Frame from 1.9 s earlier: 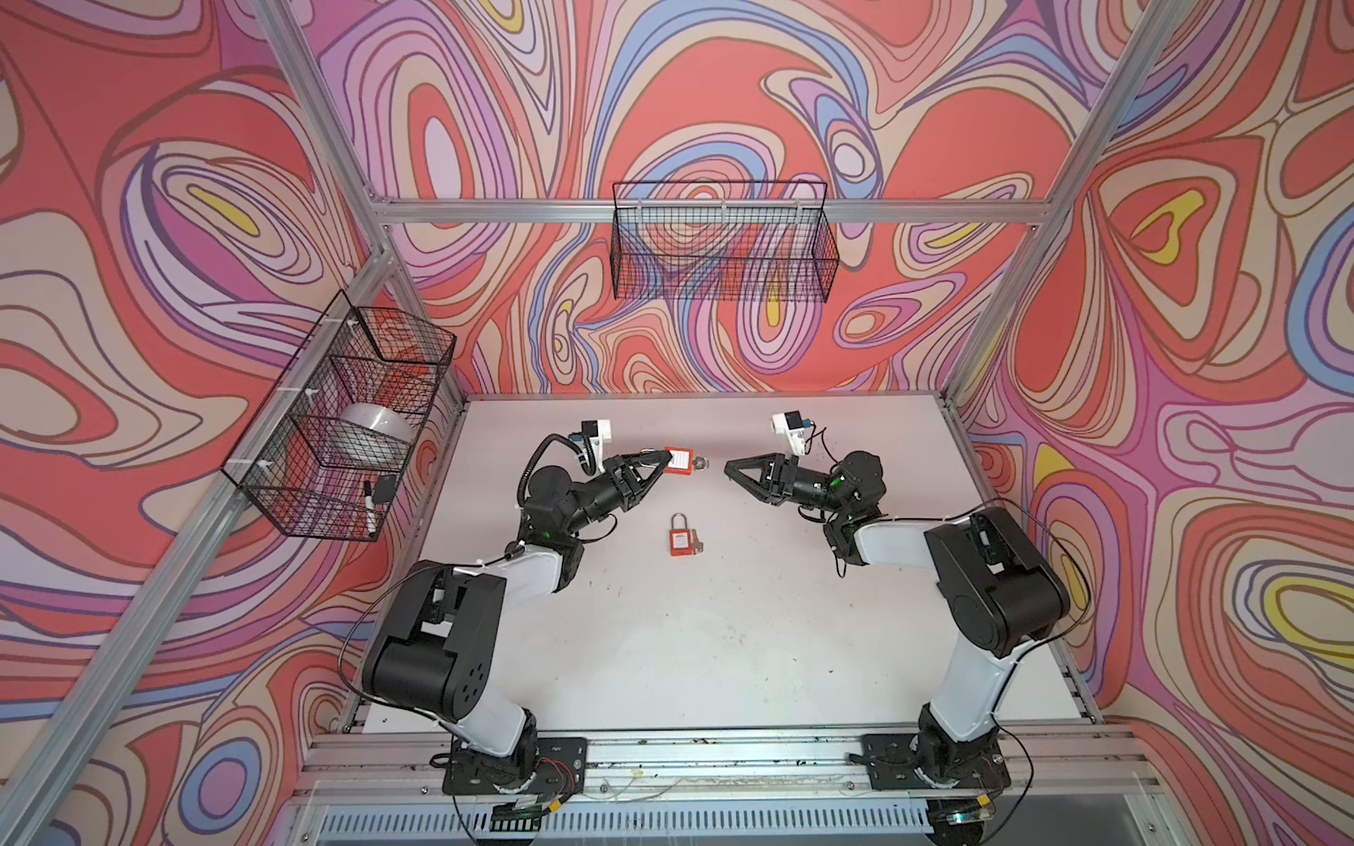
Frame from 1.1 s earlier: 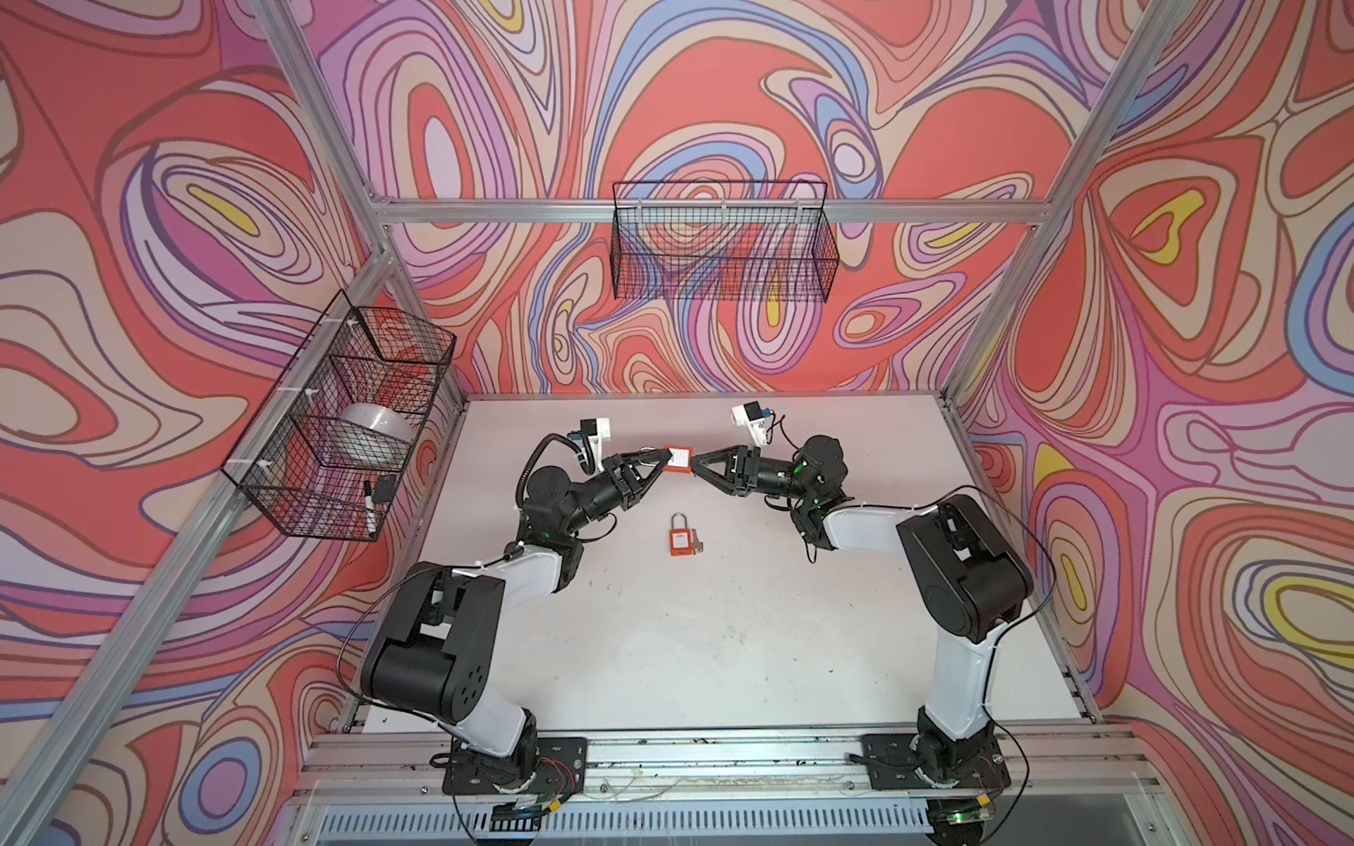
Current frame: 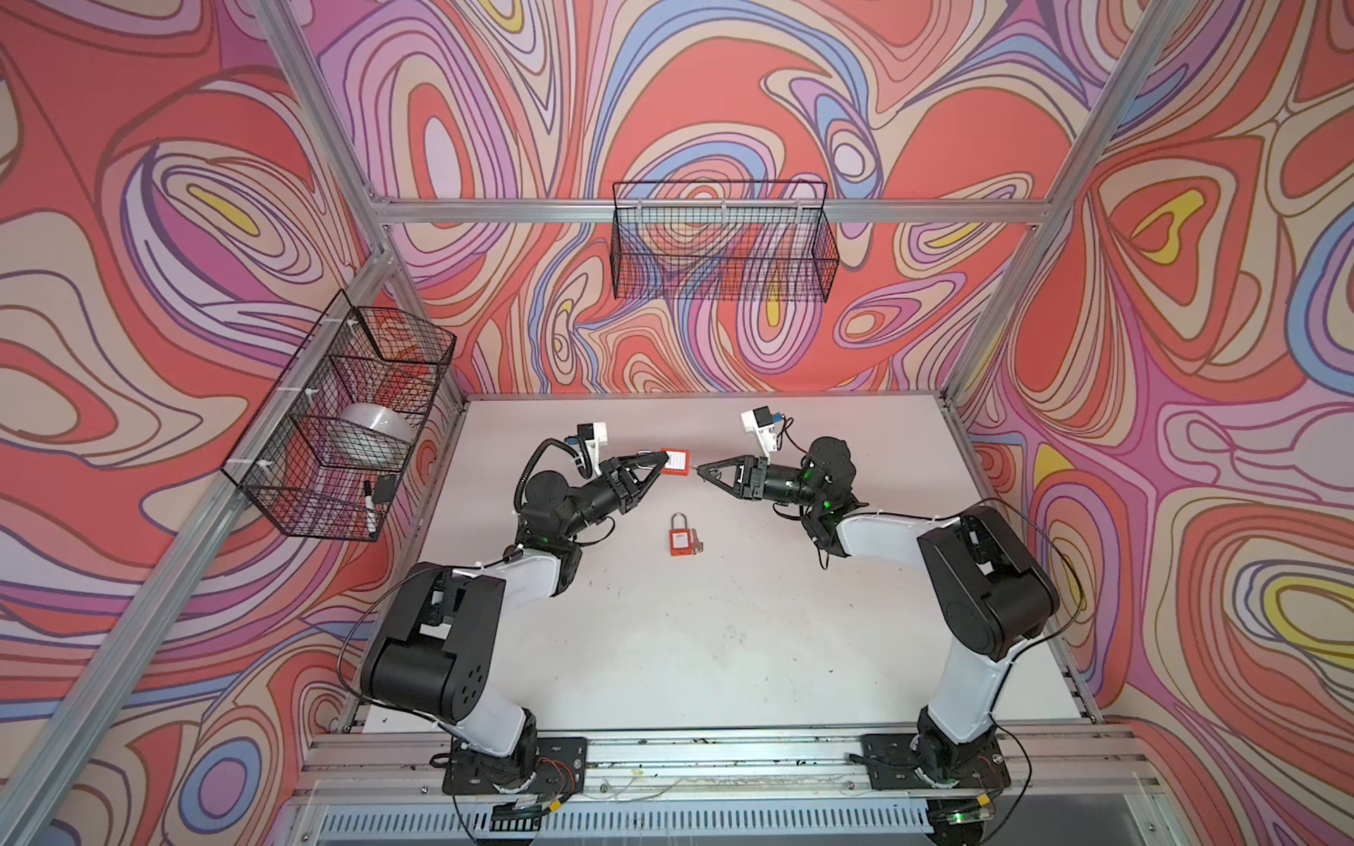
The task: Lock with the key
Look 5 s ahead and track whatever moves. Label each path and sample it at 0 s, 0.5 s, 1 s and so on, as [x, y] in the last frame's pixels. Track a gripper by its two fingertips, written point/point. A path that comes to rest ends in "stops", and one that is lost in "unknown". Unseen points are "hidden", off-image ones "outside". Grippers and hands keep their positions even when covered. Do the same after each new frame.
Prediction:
red padlock: [669, 461] [671, 467] [715, 510] [726, 558] [730, 541] stops
round-headed metal key: [698, 470] [713, 480] [743, 491] [755, 497] [757, 501] [762, 508] [768, 516] [775, 524] [776, 532] [775, 539] [767, 545]
robot's left gripper: [666, 461]/[666, 457] [666, 467]/[667, 463] [710, 503]/[716, 502] [723, 548]/[731, 549] [725, 533]/[737, 535] [719, 524]/[743, 527] [722, 515]/[748, 517] [717, 519]/[745, 521] [721, 522]/[748, 521] [725, 520]/[752, 518] [709, 499]/[739, 498]
robot's right gripper: [698, 470]/[698, 470] [716, 481]/[716, 481] [744, 489]/[744, 489] [758, 496]/[758, 496] [760, 501]/[760, 501] [764, 507]/[764, 507] [770, 515]/[770, 515] [780, 525]/[780, 525] [780, 530]/[780, 530] [780, 536]/[780, 536] [768, 545]/[768, 545]

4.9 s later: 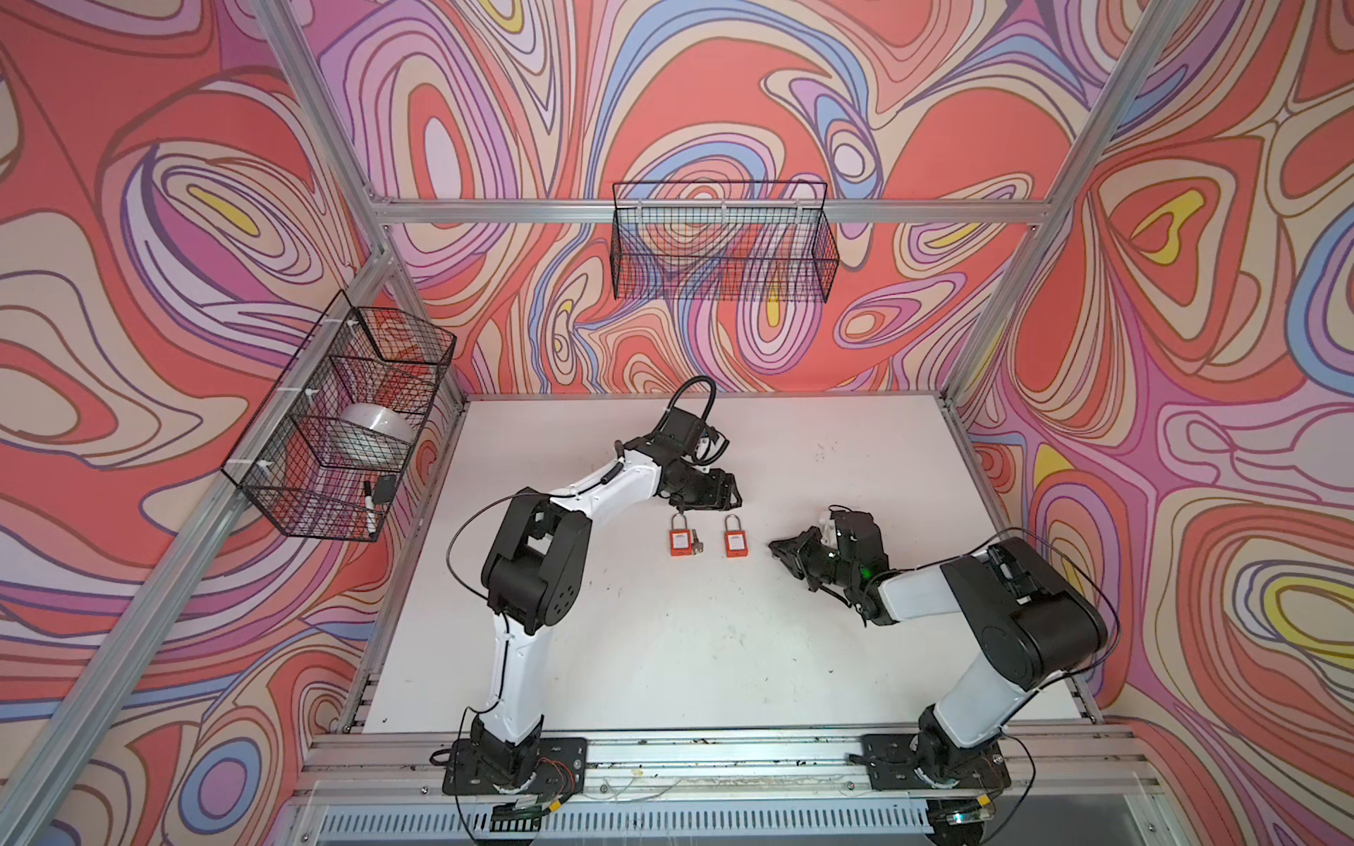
small dark padlock: hidden hidden hidden hidden [946, 590] [946, 590] [922, 571] [918, 569] [913, 566] stops
small silver key: hidden hidden hidden hidden [958, 603] [958, 603] [931, 586] [927, 582] [922, 579] stops
robot's left gripper: [711, 503]/[740, 503] [690, 508]/[719, 507] [684, 501]/[714, 500] [685, 503]/[714, 500] [693, 503]/[721, 500] [700, 504]/[729, 501] [704, 502]/[733, 500] [704, 511]/[733, 508] [712, 506]/[739, 503] stops
robot's right gripper: [771, 545]/[771, 545] [757, 539]/[757, 539] [756, 523]/[769, 540] [844, 495]/[881, 528] [914, 550]/[957, 586] [923, 561]/[966, 596] [898, 557]/[928, 581] [899, 562]/[927, 580] [912, 570]/[926, 578] [888, 565]/[907, 574] [894, 561]/[923, 575]

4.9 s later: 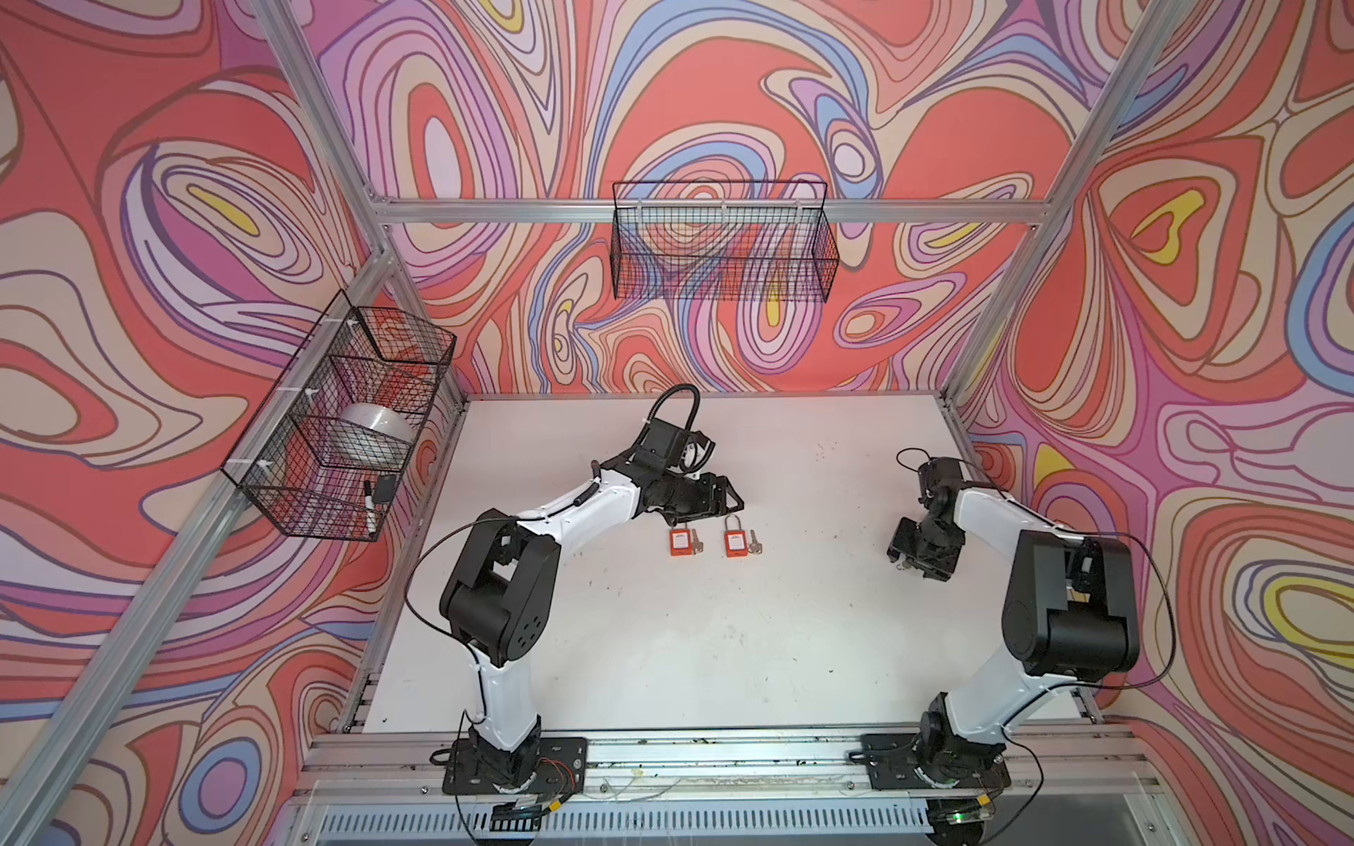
small dark padlock: [905, 560] [904, 558] [884, 551] [787, 523] [738, 520] [732, 512] [720, 490] [697, 446] [696, 439] [695, 443] [693, 452]
small silver key: [914, 573] [910, 570] [889, 562] [795, 537] [749, 535] [744, 527] [732, 505] [710, 460] [708, 451] [707, 456] hidden
robot's left gripper: [716, 511]/[743, 506] [716, 511]/[743, 506] [720, 510]/[746, 504] [723, 509]/[744, 497] [725, 500]/[741, 490] [732, 496]/[733, 495] [719, 473]/[720, 472] [695, 425]/[695, 424] [693, 420]/[694, 419] [692, 424]/[693, 423] [676, 433]/[686, 419]
robot's right gripper: [894, 561]/[923, 574] [900, 552]/[926, 565] [885, 549]/[899, 555] [778, 515]/[791, 515] [727, 523]/[739, 519] [720, 516]/[731, 512] [729, 504]/[755, 494] [742, 481]/[761, 461] [703, 457]/[714, 440] [697, 450]/[702, 440] [698, 456]/[700, 454]

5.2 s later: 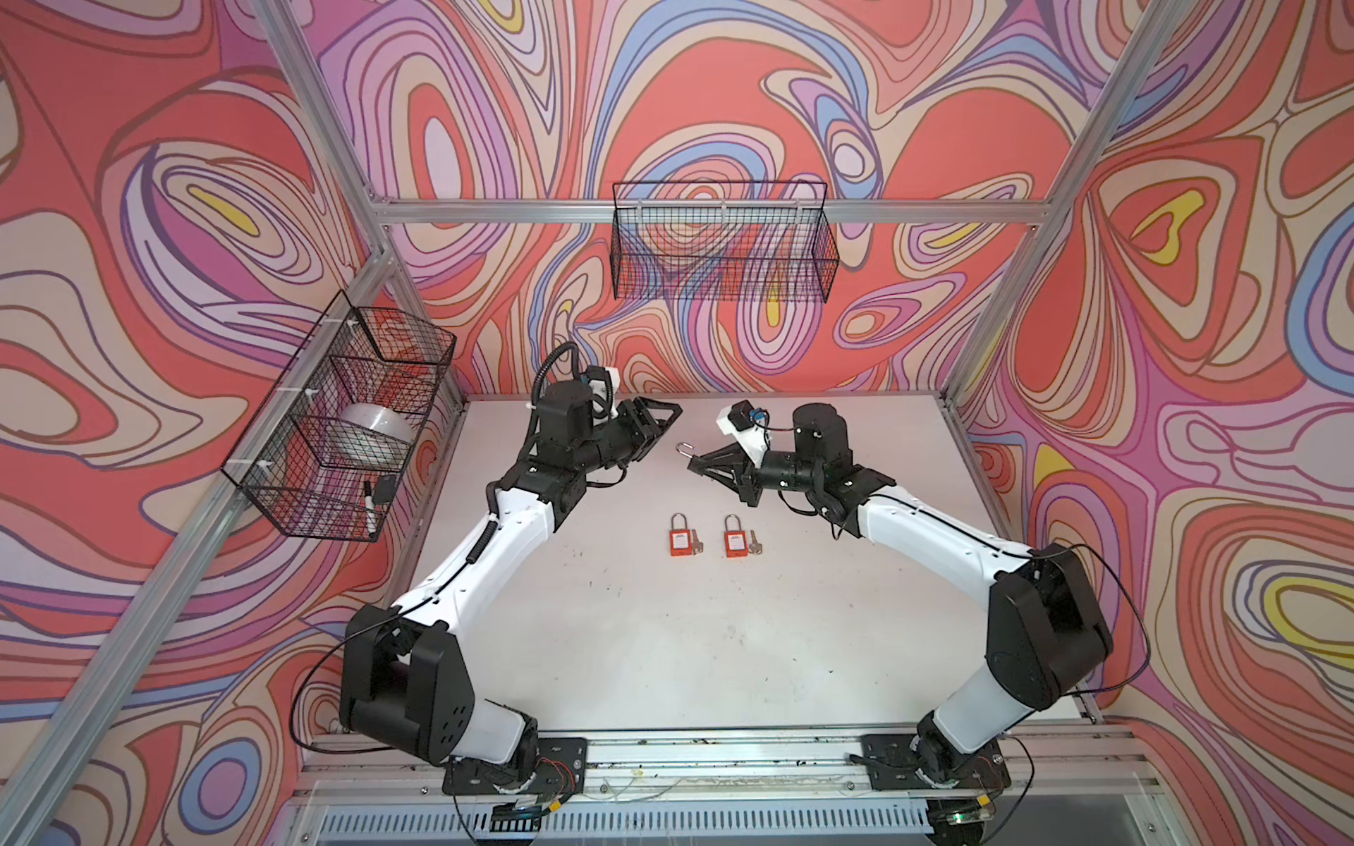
small dark padlock: [692, 457] [690, 459] [696, 459] [706, 459] [715, 459] stops
robot's left gripper: [669, 423]/[680, 409] [682, 434]/[695, 421] [680, 442]/[697, 428] [685, 434]/[697, 437] [692, 449]/[697, 453] [692, 447]/[699, 455] [696, 448]/[696, 449] [695, 452]/[696, 454] [698, 456]/[699, 456] [705, 452]/[705, 452] [715, 446]/[715, 446]
robot's right gripper: [698, 466]/[700, 463] [696, 466]/[697, 463] [706, 461]/[707, 458] [727, 459]/[727, 456] stops

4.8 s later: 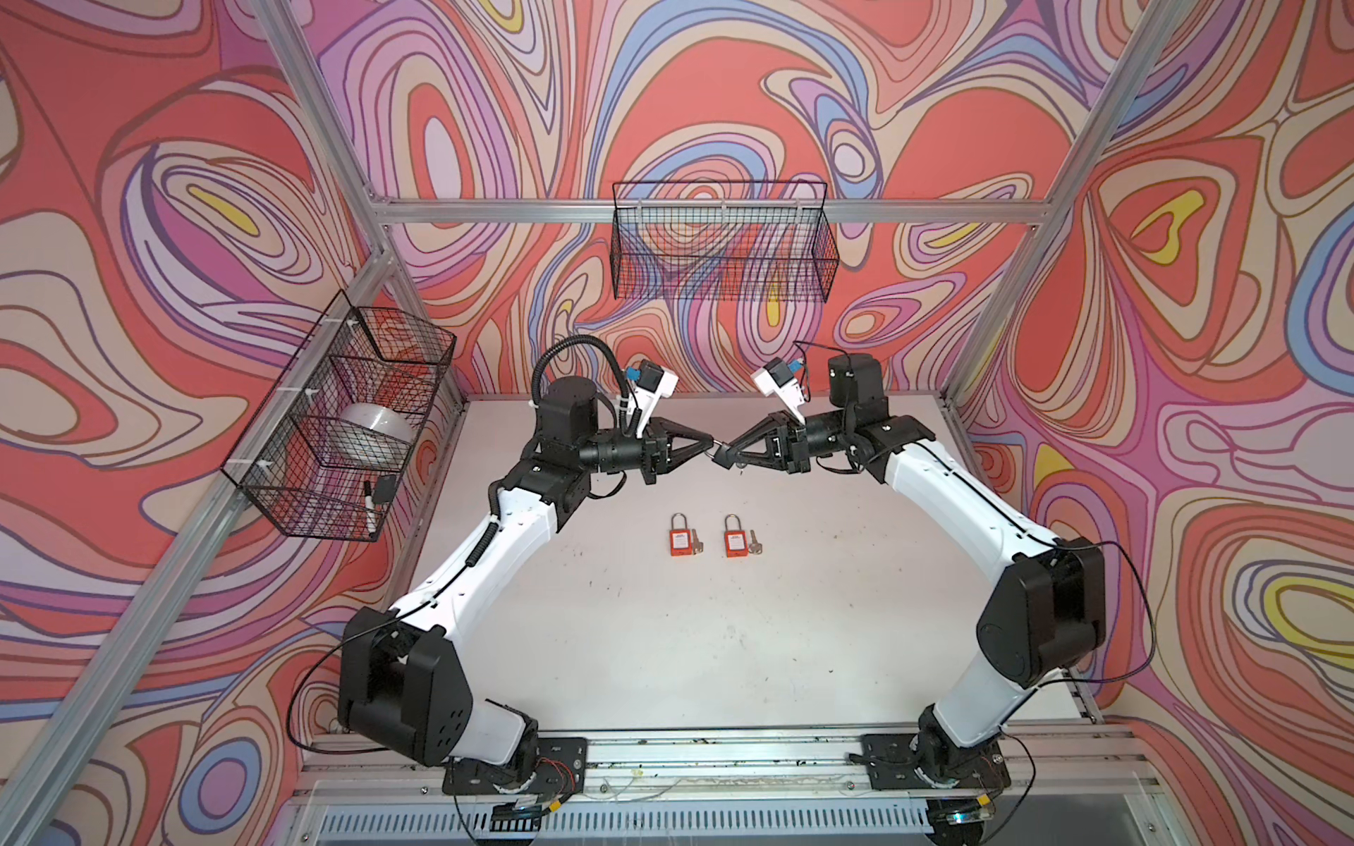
robot's right gripper: [725, 455]/[724, 453] [727, 463]/[727, 461] [728, 464]/[728, 462] [738, 463]/[738, 461] [740, 463]/[740, 461] [739, 455]/[739, 453] [739, 456]/[739, 454] [745, 461]/[743, 452] [745, 460]/[745, 460] [748, 467]/[748, 467] [761, 484]/[761, 484]

